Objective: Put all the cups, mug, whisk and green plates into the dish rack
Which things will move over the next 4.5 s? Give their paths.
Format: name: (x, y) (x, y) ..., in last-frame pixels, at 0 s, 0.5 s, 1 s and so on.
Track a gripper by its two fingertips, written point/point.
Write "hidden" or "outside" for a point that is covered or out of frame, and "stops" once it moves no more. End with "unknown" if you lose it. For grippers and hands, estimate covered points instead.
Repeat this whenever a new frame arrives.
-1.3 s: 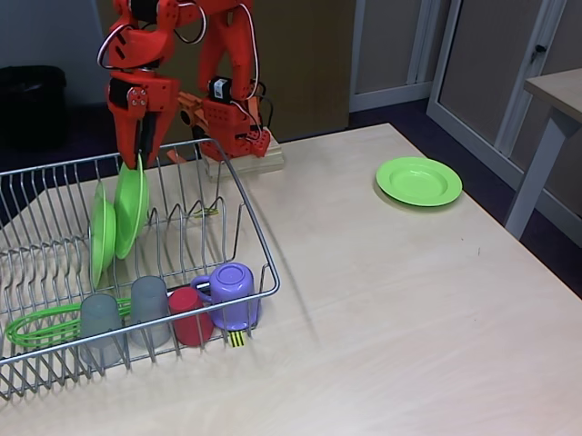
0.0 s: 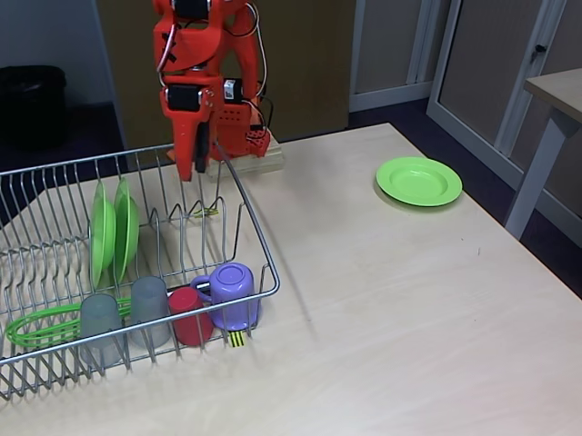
green plate: (419, 182) (419, 182) (419, 182) (419, 182) (419, 182) (421, 184) (424, 184) (432, 187) (416, 188) (381, 187)
gripper: (206, 176)/(196, 181) (334, 179)/(332, 182) (400, 177)/(394, 186) (419, 181)/(411, 194) (420, 192)/(409, 210) (417, 198)/(410, 208) (410, 203)/(404, 214) (402, 214)/(398, 222) (384, 212)/(382, 215) (366, 195)/(365, 196)

